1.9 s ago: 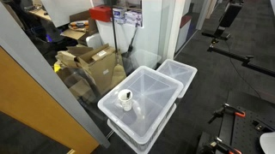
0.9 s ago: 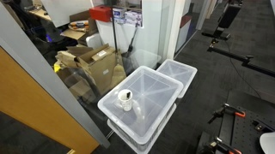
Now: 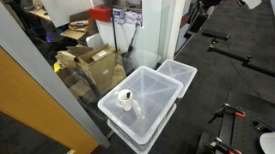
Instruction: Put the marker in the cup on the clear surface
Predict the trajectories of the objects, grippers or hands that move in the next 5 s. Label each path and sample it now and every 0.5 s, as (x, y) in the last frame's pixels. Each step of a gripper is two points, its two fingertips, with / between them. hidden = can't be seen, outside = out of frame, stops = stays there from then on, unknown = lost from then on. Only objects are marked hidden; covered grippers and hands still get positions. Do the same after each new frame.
gripper: (188, 23)/(186, 36) (172, 31)/(171, 44) (161, 38)/(160, 51) (153, 43)/(153, 56) (145, 49)/(146, 62) (139, 56)/(141, 68) (137, 62)/(140, 74) (137, 64)/(140, 75) (136, 66)/(140, 78) (132, 72)/(138, 83) (129, 75)/(136, 85)

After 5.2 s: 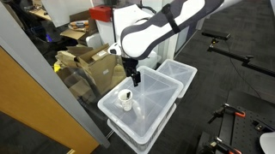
gripper: (129, 77)/(135, 85) (126, 79)/(133, 87) (124, 82)/(131, 89) (124, 82)/(131, 89) (124, 83)/(130, 90) (123, 84)/(128, 91) (122, 87)/(126, 93) (121, 90)/(126, 96) (122, 92)/(125, 96) stops

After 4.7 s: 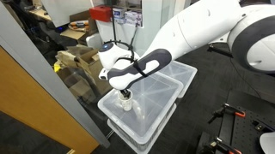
black and white marker: (128, 100) (128, 100) (128, 100) (128, 100) (127, 99) (127, 99) (126, 97) (125, 95) (124, 92) (123, 88) (124, 83)
gripper: (122, 93)/(125, 96) (123, 93)/(126, 97) (124, 94)/(126, 97) (125, 94)/(127, 98) (125, 95)/(128, 98) (126, 96)/(127, 97) (125, 94)/(126, 96) (124, 92)/(125, 94) (123, 89)/(124, 91) (122, 84)/(122, 86) (121, 78)/(122, 80)

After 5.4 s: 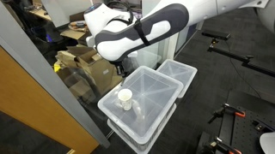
black and white marker: (124, 79) (132, 78) (139, 77) (146, 76) (150, 73) (152, 71) (151, 73) (150, 75) (149, 80) (149, 90) (147, 91)
gripper: (124, 74)/(124, 77) (130, 72)/(130, 74) (140, 73)/(140, 75) (148, 73)/(147, 75) (152, 70)/(151, 72) (155, 67)/(154, 69) (153, 72)/(151, 73) (152, 73)/(151, 75) (151, 75)/(149, 77) (151, 72)/(147, 79) (152, 69)/(145, 78)

